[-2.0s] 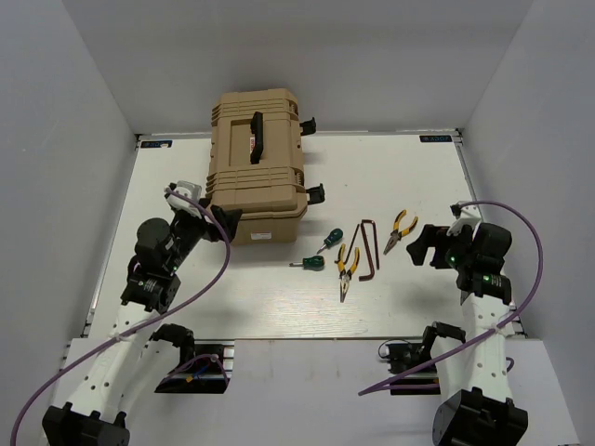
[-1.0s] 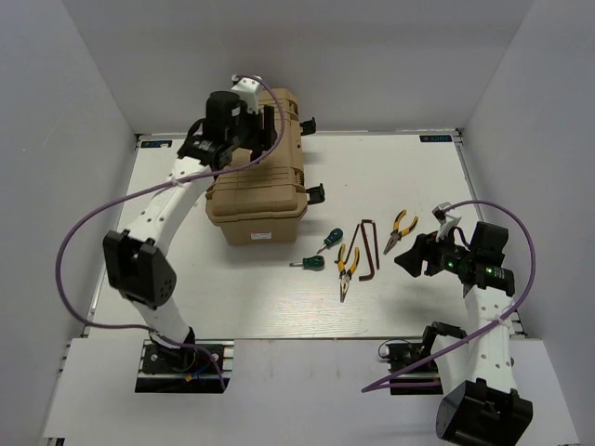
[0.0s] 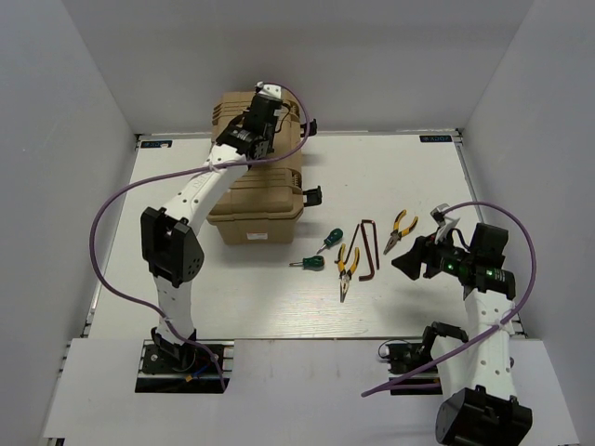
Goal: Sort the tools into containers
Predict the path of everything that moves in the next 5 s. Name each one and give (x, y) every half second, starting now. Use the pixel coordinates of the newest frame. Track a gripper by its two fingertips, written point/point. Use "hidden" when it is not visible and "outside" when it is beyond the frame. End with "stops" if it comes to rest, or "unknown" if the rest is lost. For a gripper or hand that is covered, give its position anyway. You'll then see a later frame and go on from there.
tan toolbox: (257, 168) (256, 167) (257, 169) (257, 170) (256, 171) (251, 175) (250, 178) (250, 181) (251, 184) (252, 187) (254, 189)
robot's left gripper: (252, 140)/(260, 141) (251, 138)/(258, 139) (252, 140)/(259, 141) (252, 141)/(259, 142) (246, 139)/(253, 139) (195, 142)/(204, 140) (175, 146)/(184, 144) (155, 167)/(170, 161) (142, 181)/(172, 168) (138, 190)/(167, 174) (117, 165)/(141, 145)
robot's right gripper: (392, 260)/(407, 253) (379, 231)/(388, 228) (318, 192)/(326, 194) (307, 200)/(315, 202) (312, 205)/(315, 206) (313, 205)/(317, 207) (316, 203)/(320, 204) (325, 199)/(329, 200) (330, 197)/(334, 198) (330, 199)/(333, 201) (335, 198)/(338, 199)

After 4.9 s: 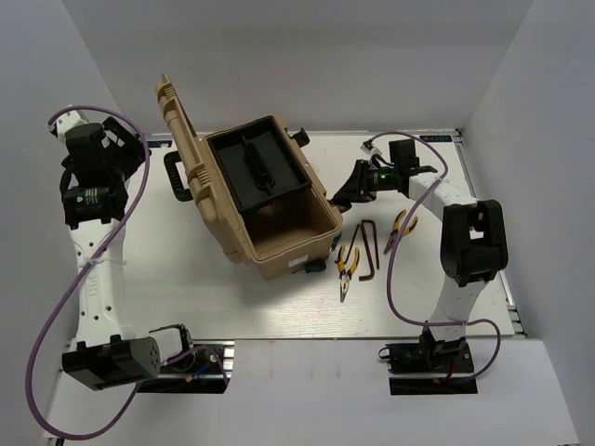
tan toolbox: (254, 190) (253, 189) (252, 189) (251, 189) (251, 189) (251, 189) (238, 181) (229, 172) stops
robot's left gripper: (112, 169)/(138, 146) (126, 186)/(147, 171) (147, 193)/(169, 178) (132, 182)/(158, 168) (141, 192)/(166, 178) (138, 199)/(164, 185) (134, 206)/(161, 190) (130, 208)/(157, 192) (143, 201)/(172, 191) (177, 186)/(207, 196) (199, 176)/(222, 197)
robot's right gripper: (335, 198)/(338, 199) (332, 198)/(335, 199) (333, 207)/(346, 208) (341, 209)/(346, 185) (321, 242)/(316, 217) (309, 258)/(306, 246) (294, 255)/(293, 249) (275, 246)/(275, 240) (268, 251)/(273, 227) (272, 233)/(277, 205) (323, 182)/(332, 170)

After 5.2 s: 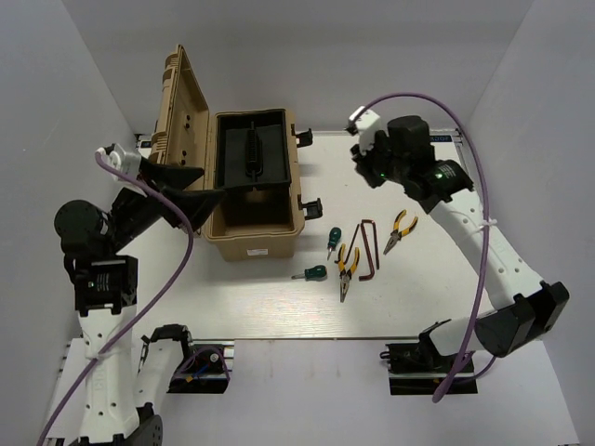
smaller yellow-handled pliers: (400, 230) (400, 230) (400, 230) (400, 230) (400, 231) (403, 238) (399, 223) (391, 200) hidden hidden (255, 203)
robot's left gripper: (204, 169)/(224, 188) (237, 154)/(247, 166) (309, 164)/(318, 172) (323, 210)/(335, 224) (317, 224)/(331, 242) (321, 238)/(334, 255) (323, 246)/(339, 261) (336, 245)/(340, 249) (298, 188)/(315, 204) (300, 205)/(317, 220) (301, 207)/(318, 223)
robot's right gripper: (357, 168)/(359, 166) (393, 198)/(407, 194) (396, 210)/(407, 210) (409, 225)/(416, 227) (406, 226)/(416, 229) (413, 231)/(415, 232) (412, 229)/(414, 230) (383, 169)/(385, 170) (299, 169)/(300, 169) (270, 186)/(272, 186) (261, 201)/(268, 199)

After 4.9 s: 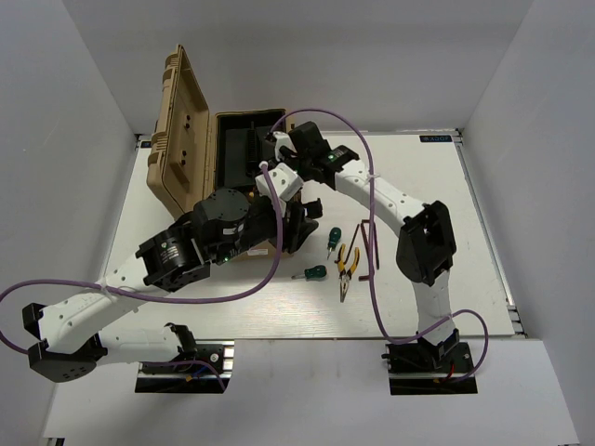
smaller yellow-handled pliers: (255, 203) hidden (258, 225) (258, 225) (258, 225) (258, 225) (258, 225) hidden (258, 225) stops
larger yellow-handled pliers: (347, 270) (347, 270) (347, 270) (347, 270) (347, 270) (346, 270) (345, 266) (358, 228) (297, 165) hidden (262, 210)
robot's left gripper: (301, 207)/(318, 222) (314, 224)/(318, 228) (337, 257)/(349, 269) (336, 257)/(349, 265) (340, 251)/(350, 256) (337, 249)/(346, 253) (340, 252)/(343, 254) (357, 214)/(360, 216) (266, 144)/(270, 145) (248, 169)/(260, 171) (281, 177)/(289, 182)
robot's right gripper: (263, 200)/(266, 199) (276, 193)/(276, 193) (390, 191)/(398, 190) (395, 233)/(399, 233) (394, 232)/(398, 232) (393, 232)/(397, 232) (396, 232)/(400, 232) (392, 231)/(402, 233) (390, 233)/(399, 234) (386, 234)/(397, 235) (374, 237)/(385, 237)

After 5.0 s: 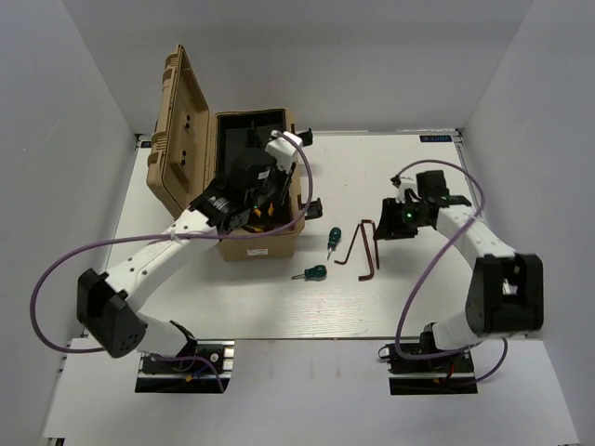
medium brown hex key: (375, 241) (375, 241) (375, 241) (376, 231) (358, 169) (295, 124) (271, 139) (268, 161) stops
robot's left gripper: (281, 177)/(289, 182) (327, 253)/(335, 274) (320, 257)/(329, 280) (328, 255)/(338, 278) (314, 232)/(330, 257) (286, 217)/(308, 239) (286, 217)/(309, 237) (320, 232)/(320, 232) (343, 231)/(356, 244) (347, 240)/(358, 251) (349, 245)/(356, 251)
robot's right gripper: (374, 237)/(385, 237) (375, 232)/(385, 231) (373, 237)/(381, 236) (381, 236)/(381, 236) (358, 158)/(358, 158) (291, 111)/(291, 111) (264, 132)/(268, 133) (286, 131)/(286, 131) (404, 183)/(406, 183) (401, 226)/(401, 226) (402, 229)/(402, 229)

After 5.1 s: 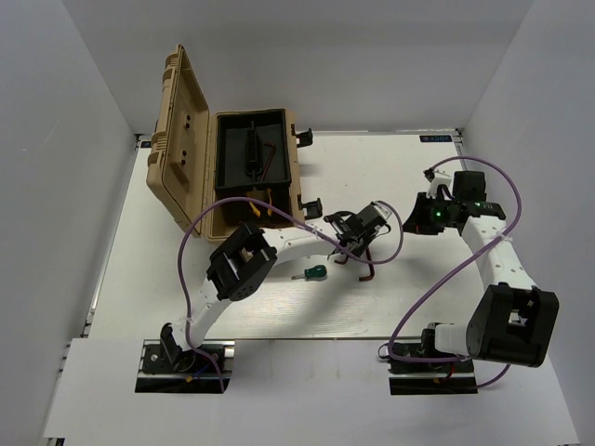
small brown hex key: (350, 246) (351, 246) hidden hidden hidden hidden hidden hidden (274, 156) stops
large brown hex key: (367, 255) (368, 255) (368, 255) (367, 255) (367, 255) (367, 255) (367, 255) (367, 254) (366, 252) (362, 227) (346, 149)
robot's left gripper: (348, 246)/(355, 251) (351, 251)/(354, 253) (350, 256)/(351, 256) (367, 227)/(368, 228) (314, 156)/(315, 156) (275, 145)/(276, 145) (264, 137)/(281, 139) (250, 175)/(276, 181) (248, 192)/(273, 199) (266, 204)/(285, 217) (251, 202)/(269, 225)
robot's right gripper: (402, 229)/(402, 229) (404, 226)/(404, 226) (398, 224)/(409, 225) (398, 225)/(409, 227) (397, 230)/(400, 231) (381, 240)/(389, 241) (370, 249)/(380, 250) (364, 248)/(374, 249) (369, 248)/(370, 248) (364, 231)/(364, 231) (327, 125)/(327, 125)

